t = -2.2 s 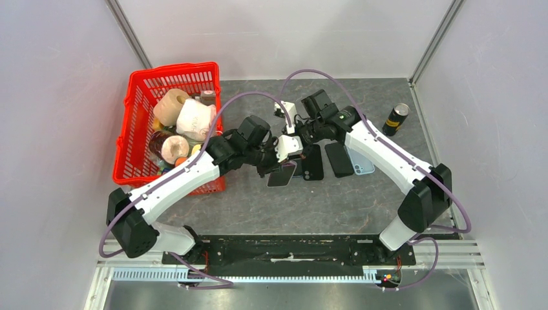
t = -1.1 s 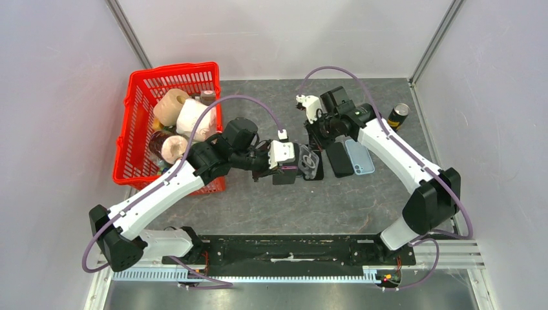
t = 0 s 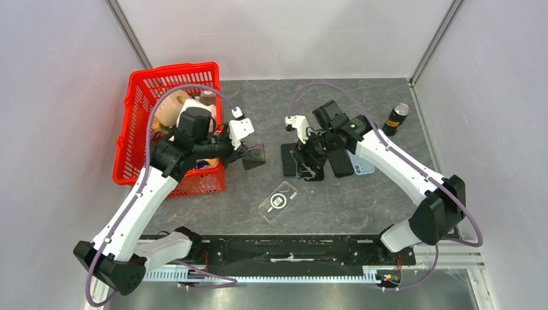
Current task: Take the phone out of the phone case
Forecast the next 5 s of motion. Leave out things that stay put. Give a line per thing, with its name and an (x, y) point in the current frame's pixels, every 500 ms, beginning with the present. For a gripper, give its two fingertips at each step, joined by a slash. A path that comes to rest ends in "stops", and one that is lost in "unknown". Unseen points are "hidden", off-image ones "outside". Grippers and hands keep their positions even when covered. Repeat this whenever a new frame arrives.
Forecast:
black phone with pink edge: (253, 157) (250, 154) (248, 151) (269, 159) (283, 165) (291, 171) (319, 180) (345, 182) (352, 186) stops
robot's left gripper: (250, 152)/(250, 152) (238, 148)/(238, 148) (243, 146)/(243, 146) (261, 149)/(261, 149) (275, 157)/(275, 157) (279, 158)/(279, 158) (269, 157)/(276, 175) (271, 185)/(279, 204) (278, 187)/(287, 205) (282, 189)/(290, 208) (286, 191)/(296, 209)
robot's right gripper: (298, 176)/(306, 162) (294, 199)/(299, 183) (303, 193)/(309, 176) (300, 183)/(303, 164) (289, 172)/(289, 157) (290, 171)/(290, 171) (321, 185)/(321, 185) (347, 182)/(347, 182) (354, 188)/(354, 188) stops

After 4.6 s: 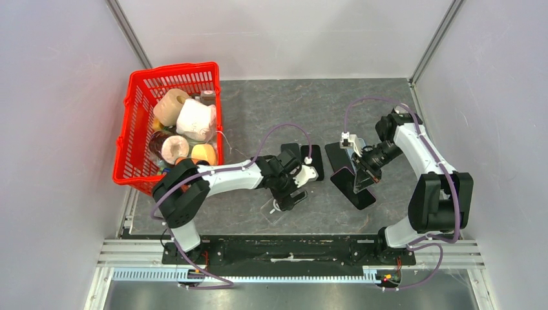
black phone with pink edge: (353, 188) (355, 189) (356, 191) (358, 195) (357, 198) (346, 198) (335, 202) (331, 203) stops
robot's left gripper: (282, 190)/(291, 208) (287, 191)/(297, 210) (291, 194)/(297, 210) (295, 193)/(295, 211) (286, 193)/(283, 214) (278, 183)/(276, 208) (260, 171)/(262, 198) (260, 169)/(262, 195) (260, 168)/(263, 194) (253, 152)/(262, 178) (230, 119)/(251, 138)
robot's right gripper: (354, 190)/(354, 190) (356, 191)/(356, 191) (357, 192)/(357, 192) (360, 197)/(360, 197) (360, 199)/(360, 199) (346, 198)/(346, 198) (334, 201)/(334, 201) (334, 203)/(334, 200) (333, 204)/(335, 195) (329, 195)/(331, 182) (330, 163)/(343, 143)

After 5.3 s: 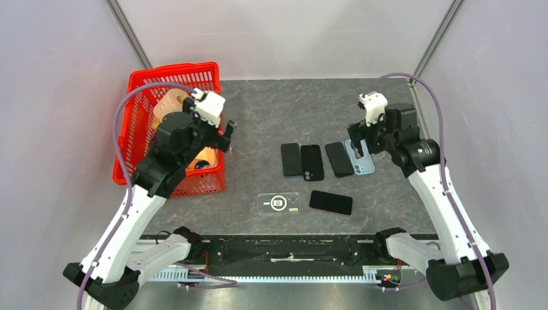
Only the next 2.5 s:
robot's left gripper: (207, 113)/(233, 127) (194, 130)/(221, 138) (197, 130)/(223, 136) (198, 126)/(225, 131) stops
robot's right gripper: (353, 145)/(377, 133) (369, 154)/(396, 151) (373, 152)/(400, 150) stops

